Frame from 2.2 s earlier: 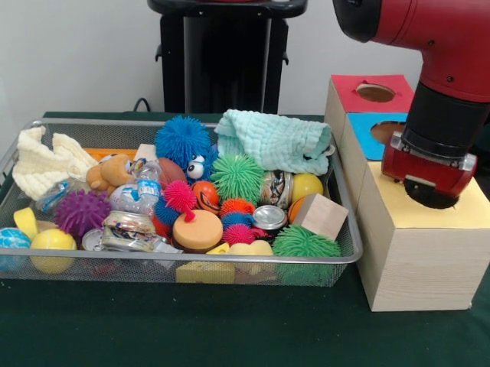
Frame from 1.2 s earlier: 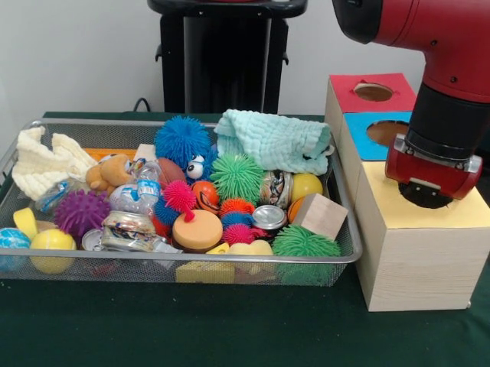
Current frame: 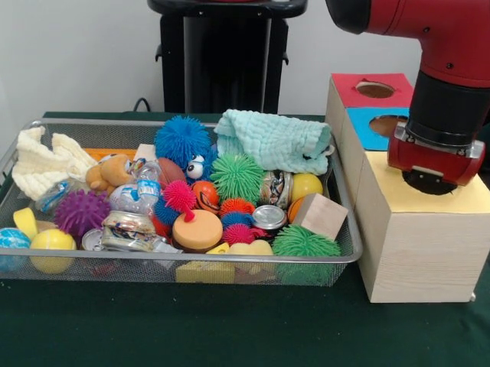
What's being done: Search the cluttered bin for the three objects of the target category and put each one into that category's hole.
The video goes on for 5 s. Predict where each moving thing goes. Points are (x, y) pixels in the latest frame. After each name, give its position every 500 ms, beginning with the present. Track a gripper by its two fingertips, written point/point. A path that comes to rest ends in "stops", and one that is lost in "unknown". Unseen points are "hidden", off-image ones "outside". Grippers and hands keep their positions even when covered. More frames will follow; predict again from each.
gripper: (424, 222)/(398, 215) (414, 205)/(414, 205) (419, 183)/(419, 183) (419, 161)/(419, 161) (391, 116)/(391, 116) (342, 100)/(342, 100) (253, 125)/(253, 125) (167, 135)/(167, 135) (133, 142)/(133, 142) (150, 152)/(150, 152) (155, 149)/(155, 149)

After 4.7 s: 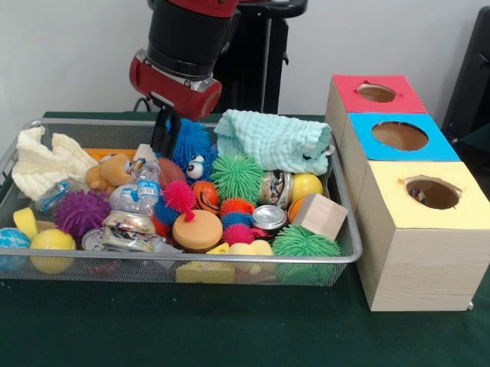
crushed clear plastic bottle: (145, 189) (145, 189) (145, 189) (145, 189) (144, 189) (140, 190) (138, 188) (139, 186) (138, 191) (135, 206) (135, 204)
white toy baseball: (127, 202) (127, 202) (127, 202) (127, 202) (126, 202) (120, 201) (113, 201) (109, 200) (103, 203) (97, 209) (96, 209)
purple spiky ball: (83, 214) (83, 214) (83, 214) (83, 214) (83, 214) (79, 214) (75, 214) (73, 213) (65, 212) (52, 210) (50, 209)
tan plush toy: (110, 173) (110, 173) (110, 173) (110, 173) (109, 173) (104, 173) (100, 173) (96, 173) (94, 175) stops
gripper: (155, 151)/(155, 151) (148, 148)/(148, 148) (130, 153)/(127, 151) (138, 161)/(113, 147) (143, 166)/(118, 153) (143, 170)/(119, 157) (146, 173)/(122, 160) (150, 173)/(126, 162) (142, 177)/(119, 165) (142, 213)/(116, 205) (142, 208)/(120, 201)

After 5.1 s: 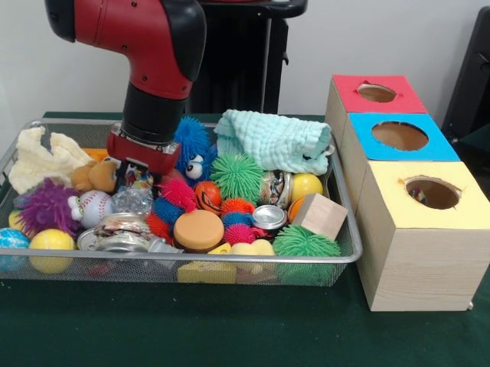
crushed clear plastic bottle: (133, 202) (134, 195) (142, 191) (176, 183) (195, 216) (178, 227) (173, 228) stops
white toy baseball: (96, 209) (98, 205) (104, 205) stops
gripper: (140, 204)/(119, 196) (140, 194)/(120, 185) (147, 190)/(126, 181) (175, 187)/(150, 177) (205, 175)/(175, 164) (194, 156)/(168, 144) (197, 152)/(172, 141) (176, 160)/(152, 149) (159, 167)/(135, 157) (149, 182)/(124, 173) (141, 194)/(117, 185)

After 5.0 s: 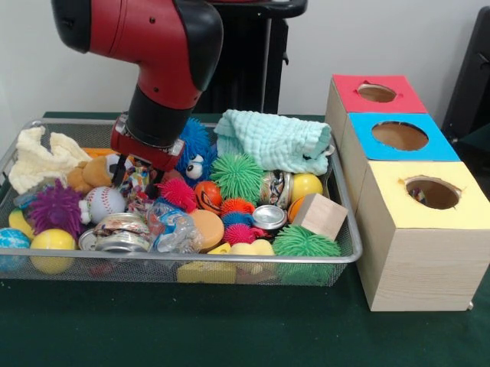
crumpled polka-dot paper: (136, 190) (134, 190) (135, 190) (137, 185) (140, 182) (146, 176) (157, 171) (192, 154) (261, 128) (343, 111) (384, 105)
brown toy football: (165, 185) (165, 185) (164, 184) (168, 182) (169, 182) (166, 184) (148, 191) stops
gripper: (141, 194)/(117, 185) (136, 197)/(112, 188) (127, 193)/(119, 190) (131, 175)/(131, 175) (133, 172)/(133, 172) (134, 164)/(134, 164) (140, 153)/(140, 153) (171, 133)/(171, 133) (247, 102)/(247, 102) (337, 82)/(337, 82) (382, 78)/(382, 78)

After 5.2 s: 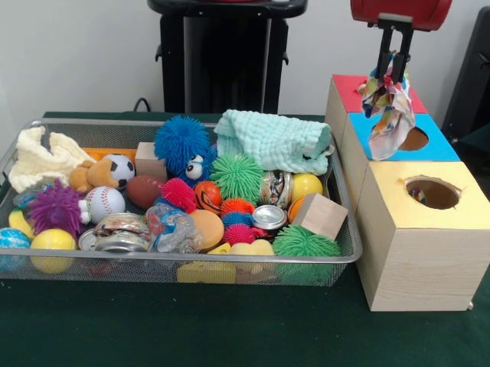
crumpled polka-dot paper: (389, 106) (392, 119) (405, 122) (422, 113) (429, 101) (411, 126) (416, 159) (447, 166) (465, 168) (461, 175) (450, 175)
gripper: (382, 80)/(382, 80) (384, 101)/(384, 101) (396, 107)/(396, 107) (419, 90)/(419, 90) (418, 76)/(418, 76) (401, 101)/(401, 101) (403, 138)/(403, 138) (440, 146)/(440, 146) (460, 150)/(460, 150) (445, 181)/(445, 181) (423, 185)/(423, 185)

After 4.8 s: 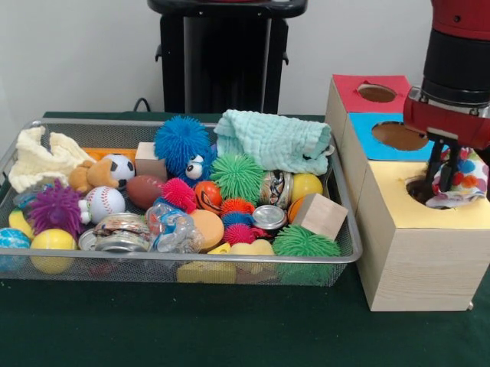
crumpled polka-dot paper: (456, 178) (440, 170) (420, 166) (418, 165) (428, 170) (436, 175) (437, 177) (440, 176) (439, 171) stops
gripper: (433, 186)/(433, 186) (407, 179)/(407, 179) (381, 162)/(381, 162) (374, 161)/(374, 161) (390, 169)/(390, 169) (401, 180)/(401, 180) (407, 184)/(398, 181) (419, 190)/(389, 178) (413, 186)/(384, 173) (416, 153)/(384, 141) (415, 122)/(380, 111)

